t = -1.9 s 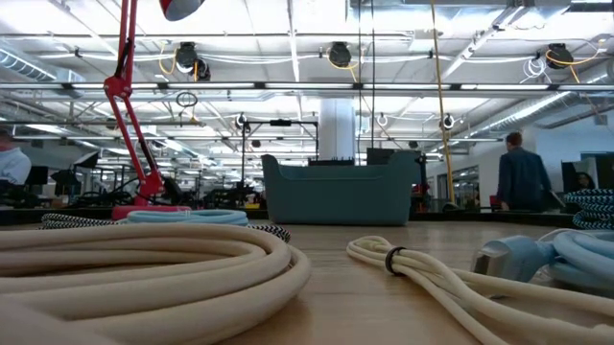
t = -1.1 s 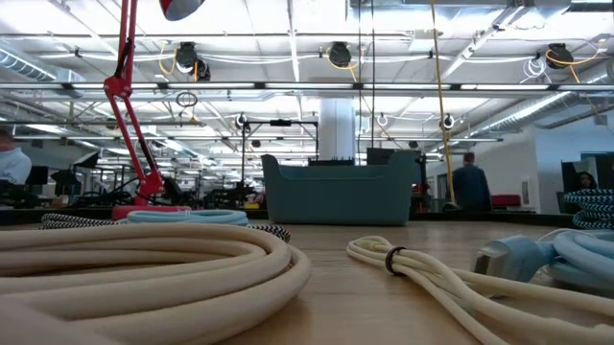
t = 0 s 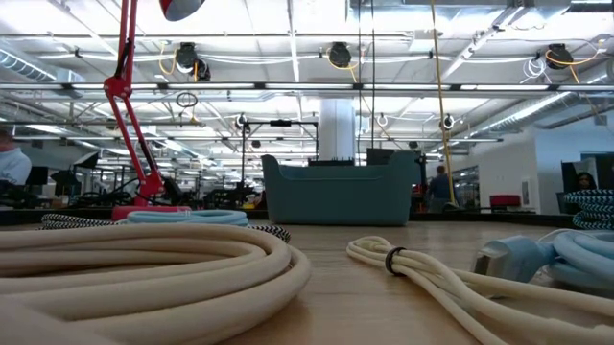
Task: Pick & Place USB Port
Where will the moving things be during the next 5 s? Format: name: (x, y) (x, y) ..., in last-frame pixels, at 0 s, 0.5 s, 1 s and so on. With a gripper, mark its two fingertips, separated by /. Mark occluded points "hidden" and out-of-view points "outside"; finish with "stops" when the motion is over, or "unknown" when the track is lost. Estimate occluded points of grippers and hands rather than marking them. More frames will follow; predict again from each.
robot's left gripper: outside outside outside outside outside outside outside (25, 17)/outside outside outside (222, 22)/outside
robot's right gripper: outside outside outside outside outside outside outside outside outside outside outside/(322, 2)

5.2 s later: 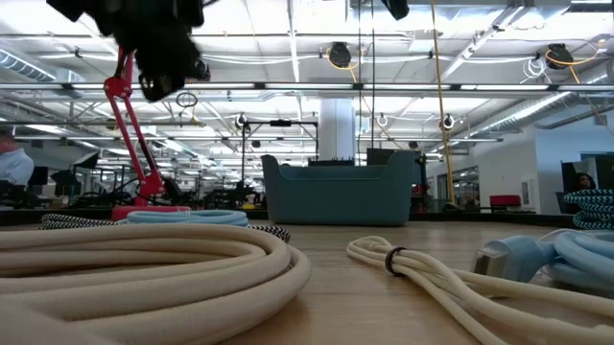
light blue coiled USB cable: (182, 219) (182, 219) (182, 219) (182, 219) (182, 219) (182, 218) (193, 189) (231, 133) (274, 92) (313, 108) (348, 133)
robot's left gripper: (201, 77)/(197, 58) (175, 167)/(171, 158) (177, 201)/(170, 194) (182, 218)/(174, 210) (176, 243)/(169, 238) (184, 232)/(183, 231) (175, 208)/(175, 208) (254, 96)/(254, 96) (294, 81)/(294, 80) (337, 91)/(338, 90) (375, 115)/(375, 115)
robot's right gripper: outside/(319, 3) outside outside outside outside outside outside outside outside outside outside

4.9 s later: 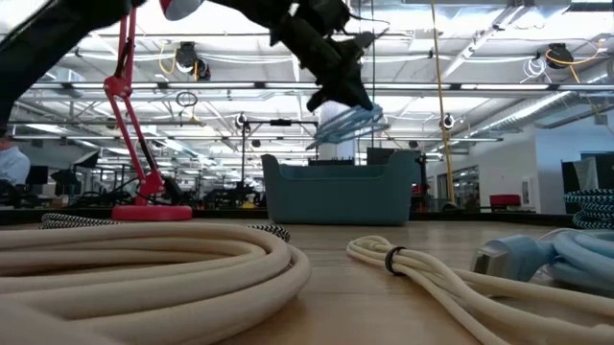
light blue coiled USB cable: (347, 126) (350, 152) (353, 179) hidden hidden hidden hidden hidden hidden hidden hidden
robot's left gripper: (371, 105)/(372, 104) (376, 143)/(377, 143) (384, 162)/(385, 162) (384, 177)/(389, 173) (368, 143)/(379, 136) (359, 23)/(367, 6) outside outside outside outside outside
robot's right gripper: outside outside outside outside outside outside outside outside outside outside outside/(325, 6)

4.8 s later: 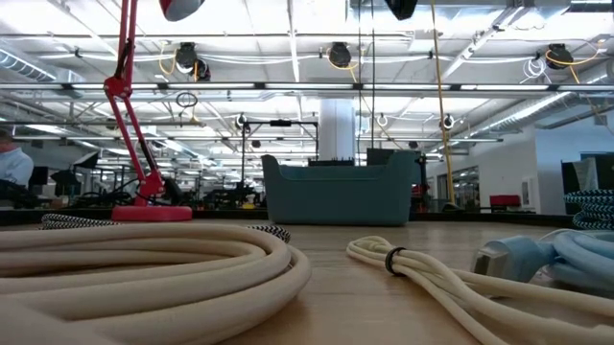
black-and-white braided cable: (165, 232) (165, 232) (165, 232) (165, 232) (165, 232) (166, 232) (169, 230) (191, 192) (235, 46) hidden hidden
robot's left gripper: outside outside outside (220, 4)/outside (209, 10)/(213, 0) (205, 10)/(209, 0) (205, 10)/(209, 0) (204, 8)/outside outside outside outside
robot's right gripper: outside outside/(274, 41) (250, 120)/(257, 144) (233, 152)/(243, 172) (220, 196)/(234, 211) (206, 254)/(223, 263) (235, 275)/(241, 275) (242, 246)/(244, 247) (261, 2)/(262, 5) outside outside

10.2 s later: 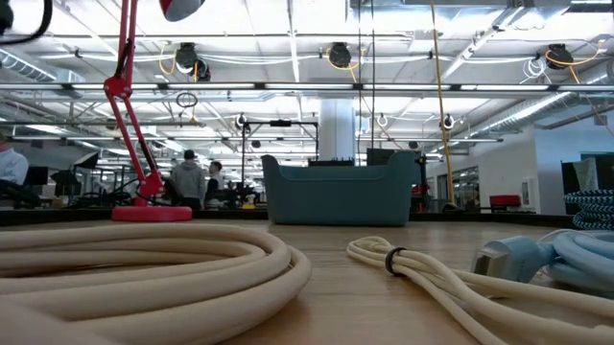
robot's left gripper: outside outside outside outside outside (162, 92)/(154, 68) (165, 109)/(158, 82) (144, 117)/(133, 91) (40, 160)/(7, 130) outside (46, 192)/outside
robot's right gripper: outside outside outside outside (367, 95)/(367, 105) (387, 96)/(383, 115) (389, 92)/(385, 112) (396, 86)/(390, 108) (395, 86)/(390, 108) (391, 89)/(387, 110) (384, 109)/(383, 124)

